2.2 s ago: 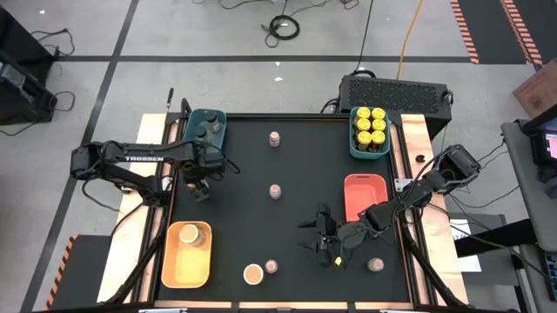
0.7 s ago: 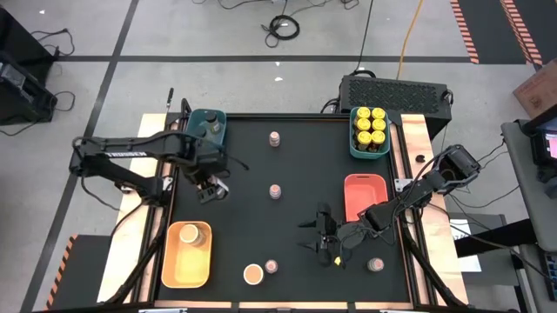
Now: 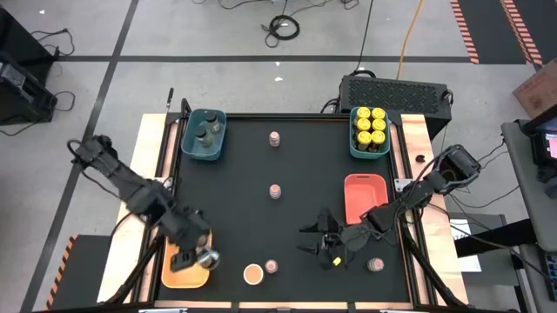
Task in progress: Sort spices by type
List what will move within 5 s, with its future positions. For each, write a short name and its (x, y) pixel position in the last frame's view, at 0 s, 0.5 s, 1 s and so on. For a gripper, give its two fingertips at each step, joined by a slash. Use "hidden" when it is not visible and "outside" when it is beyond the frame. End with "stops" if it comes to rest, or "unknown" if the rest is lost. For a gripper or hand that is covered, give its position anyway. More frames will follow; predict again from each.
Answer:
metal spice can with cream lid: (207, 258) (187, 261) (186, 260) (186, 259) (186, 259) (185, 258) (185, 257) (185, 257) hidden hidden hidden
left gripper: (215, 251)/(204, 268) (195, 254)/(184, 270) (194, 253)/(183, 269) (194, 252)/(183, 269) (195, 251)/(182, 270) (197, 249)/(181, 271) (197, 248)/(183, 272) (198, 246)/(186, 273) (203, 246)/(191, 274) (217, 243)/(207, 273) (235, 256)/(225, 286)
right gripper: (298, 230)/(296, 247) (292, 236)/(290, 252) (290, 234)/(288, 252) (290, 235)/(288, 253) (290, 236)/(288, 253) (290, 236)/(288, 253) (290, 236)/(288, 253) (290, 236)/(288, 253) (289, 237)/(288, 254) (288, 237)/(288, 254) (290, 249)/(292, 267)

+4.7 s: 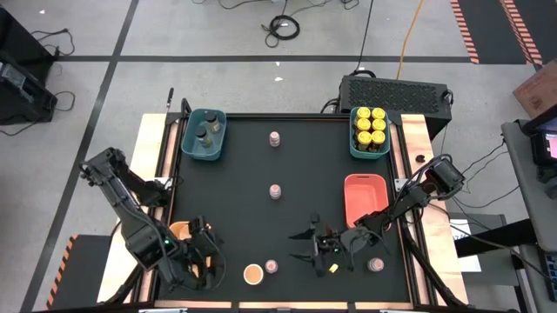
metal spice can with cream lid: (253, 274) (253, 274) (253, 274) hidden hidden hidden hidden hidden hidden (237, 271) (207, 267)
left gripper: (224, 241)/(214, 271) (243, 267)/(232, 295) (259, 269)/(248, 296) (267, 263)/(256, 289) (265, 262)/(255, 287) (262, 262)/(252, 286) (260, 264)/(251, 283) (260, 265)/(251, 283) (259, 266)/(251, 284) (243, 261)/(237, 280) (212, 258)/(208, 277)
right gripper: (288, 237)/(288, 255) (292, 256)/(295, 276) (293, 264)/(300, 284) (293, 264)/(302, 285) stops

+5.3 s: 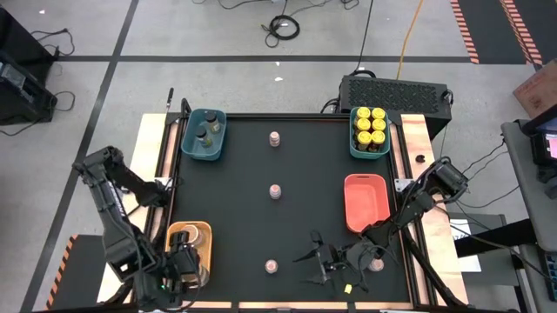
metal spice can with cream lid: (198, 275) (192, 270) (192, 267) (192, 264) (191, 263) (191, 263) (191, 263) (191, 263) hidden hidden hidden
left gripper: (202, 265)/(198, 284) (198, 261)/(193, 280) (198, 259)/(192, 277) (197, 255)/(192, 274) (197, 255)/(191, 273) (198, 253)/(191, 275) (204, 250)/(196, 277) (211, 245)/(203, 273) (232, 249)/(224, 277) (257, 255)/(248, 283) (268, 257)/(260, 284)

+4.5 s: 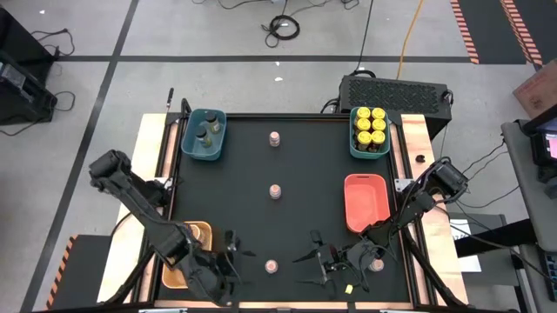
small pink spice bottle: (272, 266) (272, 266) (272, 266) (272, 266) (272, 266) (272, 266) (272, 266) (271, 265) (271, 264) (271, 263) (302, 230)
left gripper: (257, 255)/(248, 283) (268, 257)/(260, 284) (275, 256)/(266, 283) (260, 244)/(254, 273) (246, 225)/(243, 253) (233, 202)/(232, 226) (219, 179)/(221, 200) (218, 176)/(220, 197) (219, 179)/(221, 199) (221, 181)/(222, 202) (222, 184)/(221, 205)
right gripper: (292, 261)/(297, 281) (292, 261)/(301, 281) (290, 262)/(301, 282) (278, 266)/(290, 289) (269, 267)/(282, 289) (263, 266)/(278, 284) (256, 265)/(273, 280) (258, 263)/(272, 276) (261, 260)/(272, 273) (265, 258)/(272, 269) (298, 225)/(303, 237)

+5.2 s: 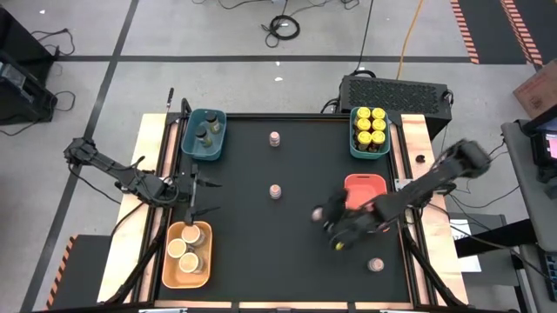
small pink spice bottle: (318, 214) (340, 199) (358, 188) (359, 191) (361, 193) stops
left gripper: (222, 185)/(220, 207) (222, 186)/(220, 207) (222, 186)/(219, 207) (222, 187)/(219, 208) (222, 186)/(220, 207) (221, 179)/(221, 200) (220, 172)/(223, 192) (222, 175)/(225, 194) (219, 172)/(223, 190) (206, 158)/(216, 177) (193, 145)/(208, 164)
right gripper: (314, 210)/(319, 222) (339, 195)/(337, 205) (359, 184)/(352, 193) (360, 185)/(352, 197) (355, 182)/(345, 196) (324, 163)/(315, 178) (292, 144)/(285, 159) (280, 136)/(274, 152) (272, 131)/(267, 148) stops

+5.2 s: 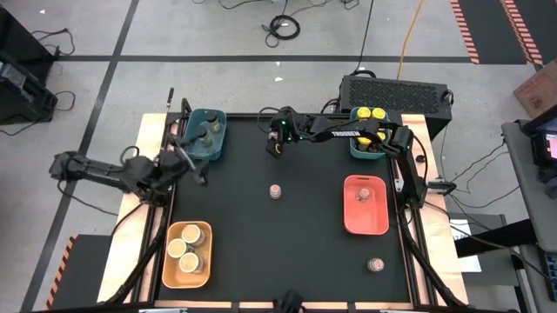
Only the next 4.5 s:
small pink spice bottle: (274, 139) (273, 140) (272, 140) (272, 140) (273, 139) (274, 138) (288, 155) (305, 178) (337, 190) (359, 196)
left gripper: (188, 139)/(205, 158) (175, 99)/(190, 110) (205, 106)/(217, 118) (233, 121)/(242, 136) (238, 126)/(246, 142) (239, 127)/(247, 143) (241, 130)/(247, 146) (243, 134)/(248, 150) (247, 144)/(250, 162) (251, 151)/(252, 170)
right gripper: (272, 131)/(266, 149) (271, 131)/(268, 149) (270, 132)/(270, 150) (270, 134)/(271, 148) (271, 134)/(271, 146) (272, 134)/(271, 145) (287, 151)/(285, 162) (305, 173)/(302, 185) (336, 185)/(333, 197) (357, 193)/(355, 204)

